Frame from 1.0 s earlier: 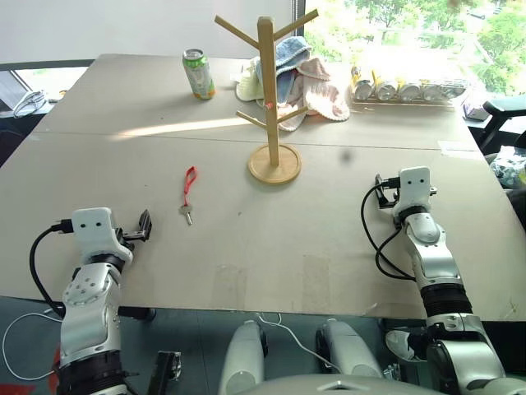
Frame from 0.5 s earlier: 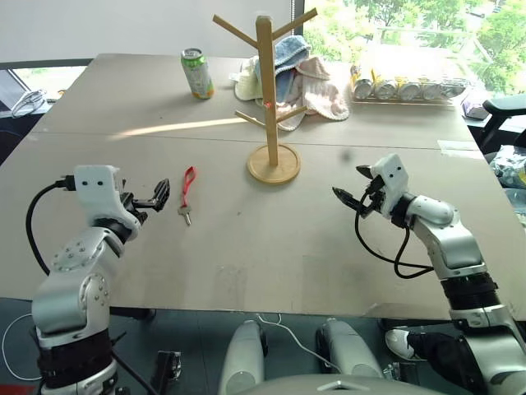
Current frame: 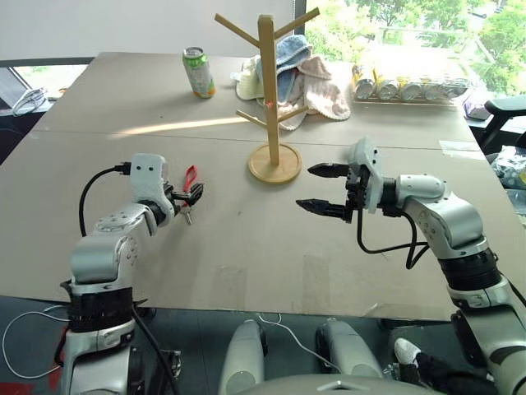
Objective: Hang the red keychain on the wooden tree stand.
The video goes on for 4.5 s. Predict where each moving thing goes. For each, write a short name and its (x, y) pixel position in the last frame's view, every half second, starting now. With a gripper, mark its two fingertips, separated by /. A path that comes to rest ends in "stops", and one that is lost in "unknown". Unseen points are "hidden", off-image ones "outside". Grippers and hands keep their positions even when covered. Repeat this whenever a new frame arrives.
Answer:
red keychain with key: (188, 195) (188, 195) (190, 194) (194, 177) (201, 169) (227, 155) (243, 142) (256, 131) (260, 128) (267, 131)
left gripper: (164, 180)/(202, 184) (173, 183)/(212, 188) (185, 185)/(194, 188) (189, 174)/(193, 176) (194, 167)/(199, 169) (219, 152)/(223, 155) (234, 138)/(238, 140) (248, 127)/(252, 130) (251, 124)/(257, 129) (246, 119)/(265, 134)
right gripper: (296, 202)/(307, 170) (295, 199)/(306, 166) (298, 196)/(309, 163) (302, 205)/(316, 172) (312, 198)/(336, 167) (327, 194)/(354, 163) (327, 184)/(354, 151) (320, 171)/(347, 134) (319, 166)/(347, 128) (320, 165)/(348, 127)

